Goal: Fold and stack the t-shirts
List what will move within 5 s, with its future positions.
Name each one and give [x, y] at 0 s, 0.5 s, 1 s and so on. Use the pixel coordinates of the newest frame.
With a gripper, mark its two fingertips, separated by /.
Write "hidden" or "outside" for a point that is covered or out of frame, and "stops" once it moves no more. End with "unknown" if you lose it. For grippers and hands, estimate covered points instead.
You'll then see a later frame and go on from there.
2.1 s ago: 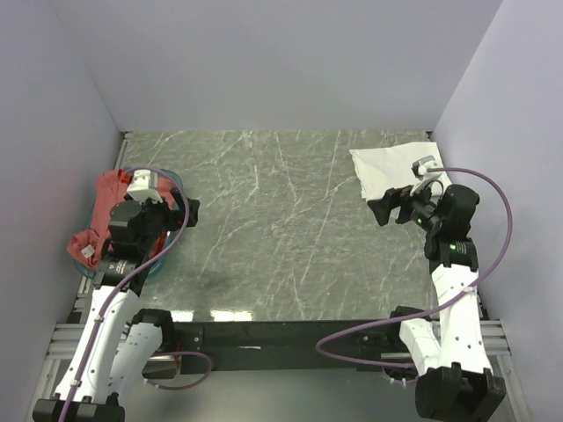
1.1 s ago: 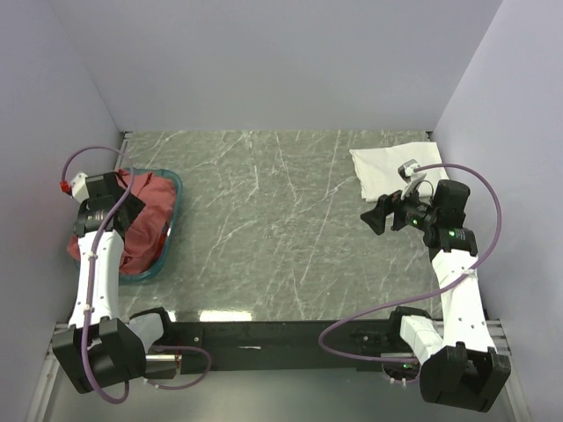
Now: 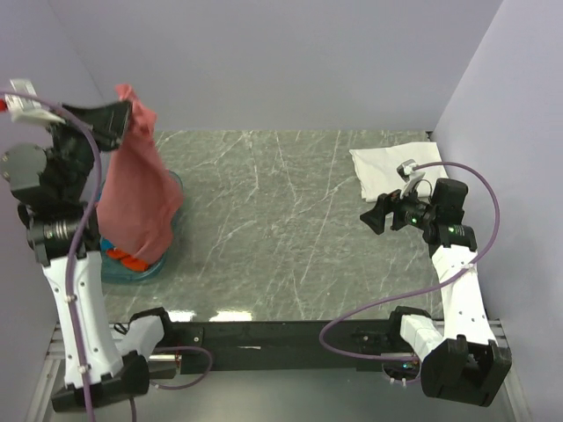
salmon-red t-shirt: [139, 189] [217, 166] [258, 193] [285, 239] [284, 239] [284, 239] [284, 239] [284, 239] [284, 241] [285, 252] [283, 276]
robot's left gripper: [128, 101]/[128, 101] [201, 33]/[201, 33] [267, 86]/[267, 86] [248, 209]/[261, 210] [199, 201]/[229, 208] [246, 187]/[264, 198] [273, 191]/[287, 198] [278, 205]/[281, 206] [284, 183]/[284, 183] [284, 276]/[284, 276] [268, 304]/[278, 313]
robot's right gripper: [360, 215]/[381, 205] [361, 215]/[382, 205] [362, 215]/[383, 206] [362, 216]/[382, 207] [343, 231]/[356, 213] [334, 245]/[343, 222] [338, 241]/[348, 219] [338, 241]/[349, 219] [339, 241]/[350, 219] [343, 239]/[355, 218] [331, 249]/[338, 228]

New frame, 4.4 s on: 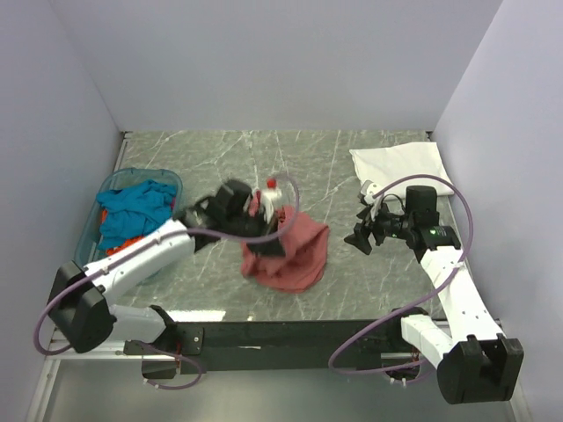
salmon-red t-shirt: [285, 248] [283, 276] [282, 276] [282, 276] [282, 276] [282, 276] [282, 276] [282, 276] [258, 238] [226, 186] [261, 206]
robot's left gripper: [285, 254]/[285, 254] [270, 312]/[278, 319] [257, 283]/[274, 290] [262, 293]/[276, 300] [269, 297]/[276, 300] [276, 296]/[276, 296] [275, 294]/[275, 294] [274, 296]/[274, 296] [268, 279]/[268, 279] [203, 172]/[203, 172] [319, 237]/[319, 237]
robot's right gripper: [344, 238]/[355, 217] [335, 246]/[343, 225] [289, 238]/[301, 222] [273, 251]/[286, 241] [279, 248]/[287, 242] [277, 237]/[277, 237] [269, 243]/[281, 231] [276, 256]/[286, 246] [275, 227]/[275, 227] [223, 136]/[223, 136] [310, 185]/[312, 184]

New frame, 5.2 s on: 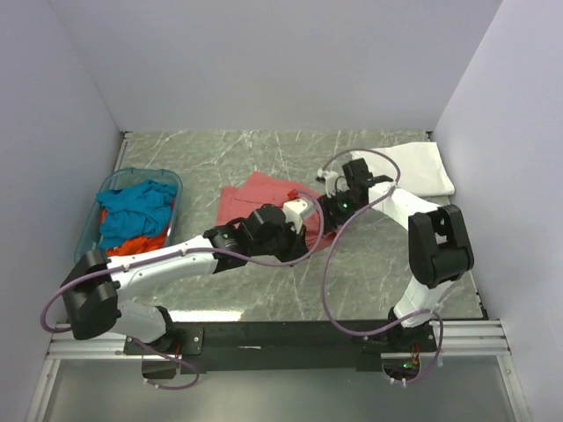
salmon-red t-shirt: [274, 215] [277, 216] [277, 216] [278, 216] [283, 214] [283, 228] [284, 232] [284, 205] [298, 214] [276, 244] [257, 247]
robot's left gripper: [308, 252]/[310, 253] [239, 240]/[253, 239] [213, 241]/[234, 232] [225, 231]/[225, 231] [214, 186]/[222, 185] [259, 228]/[277, 243] [270, 235]/[270, 235] [231, 184]/[231, 184] [210, 160]/[210, 160] [224, 152]/[224, 152] [201, 152]/[229, 148]
robot's right gripper: [320, 230]/[329, 224] [310, 238]/[314, 220] [283, 232]/[288, 215] [284, 222]/[284, 222] [285, 177]/[285, 177] [286, 181]/[286, 181] [288, 186]/[288, 186] [306, 162]/[306, 162] [346, 142]/[346, 142] [298, 164]/[300, 159] [307, 218]/[311, 198]

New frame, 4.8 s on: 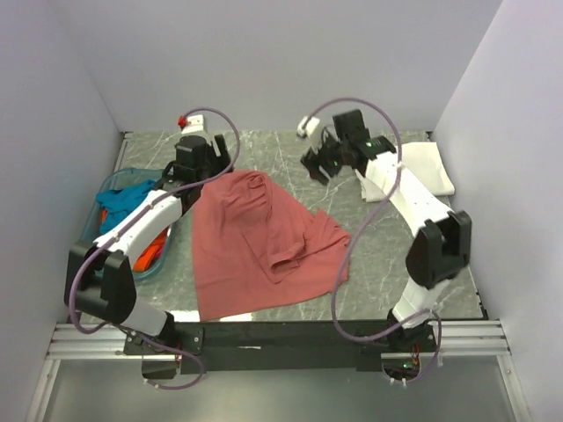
salmon-red t-shirt: [257, 248] [257, 246] [259, 244] [267, 237] [268, 238] [270, 234] [270, 234] [271, 228] [265, 161] [265, 99] [286, 196]
robot's left gripper: [205, 160]/[229, 157] [178, 166]/[210, 163] [167, 205]/[199, 202] [174, 206]/[205, 204] [206, 213]/[232, 216] [210, 187]/[237, 186] [205, 181]/[227, 176] [217, 181]/[217, 181] [207, 114]/[207, 114] [170, 82]/[170, 82] [209, 233]/[209, 233]
robot's right gripper: [310, 178]/[321, 161] [292, 260]/[287, 239] [281, 252]/[281, 252] [330, 160]/[330, 160] [325, 166]/[325, 166] [337, 136]/[337, 136] [335, 139]/[335, 139] [336, 139]/[336, 139] [338, 98]/[338, 98] [371, 94]/[371, 94] [365, 259]/[365, 259]

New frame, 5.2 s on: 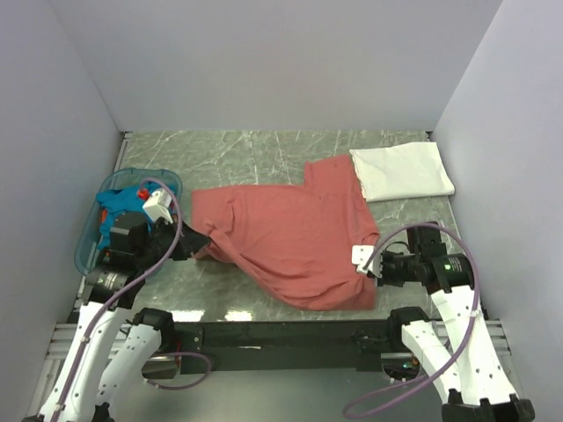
salmon-red t-shirt: [295, 236] [289, 245] [283, 249] [283, 249] [285, 248] stops
robot's left gripper: [209, 238]/[209, 238] [184, 260]/[205, 257] [200, 214]/[220, 208] [191, 211]/[214, 207] [192, 215]/[215, 211] [192, 199]/[214, 196] [202, 185]/[216, 183] [197, 187]/[209, 186] [194, 186]/[206, 186] [201, 191]/[202, 191] [197, 188]/[202, 188]
robot's right gripper: [370, 272]/[370, 272] [377, 277]/[378, 256] [357, 231]/[366, 224] [371, 227]/[379, 224] [383, 215]/[383, 215] [386, 216]/[392, 214] [352, 213]/[358, 209] [351, 206]/[358, 202] [351, 206]/[357, 202] [354, 205]/[360, 201] [354, 203]/[360, 199]

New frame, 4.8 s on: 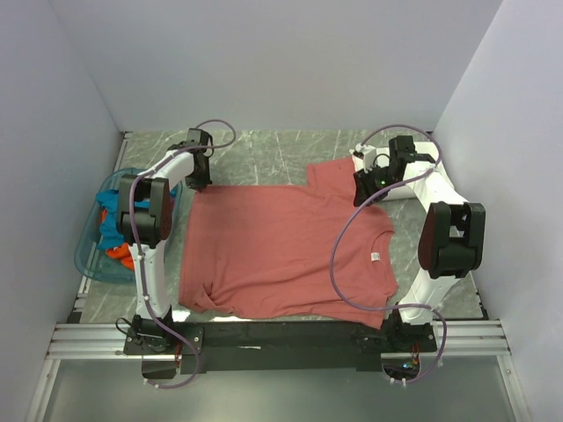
robot's left gripper: [201, 190]/[201, 190] [192, 186]/[202, 185] [193, 188]/[203, 187] [199, 189]/[200, 189] [194, 189]/[194, 189] [188, 191]/[188, 191] stops
robot's right gripper: [354, 204]/[360, 200] [353, 203]/[360, 198] [353, 201]/[359, 197] [353, 201]/[359, 197] [343, 176]/[350, 172] [328, 184]/[334, 181] [320, 192]/[322, 191] [329, 152]/[336, 150] [333, 163]/[342, 161] [331, 161]/[339, 159] [334, 160]/[334, 160]

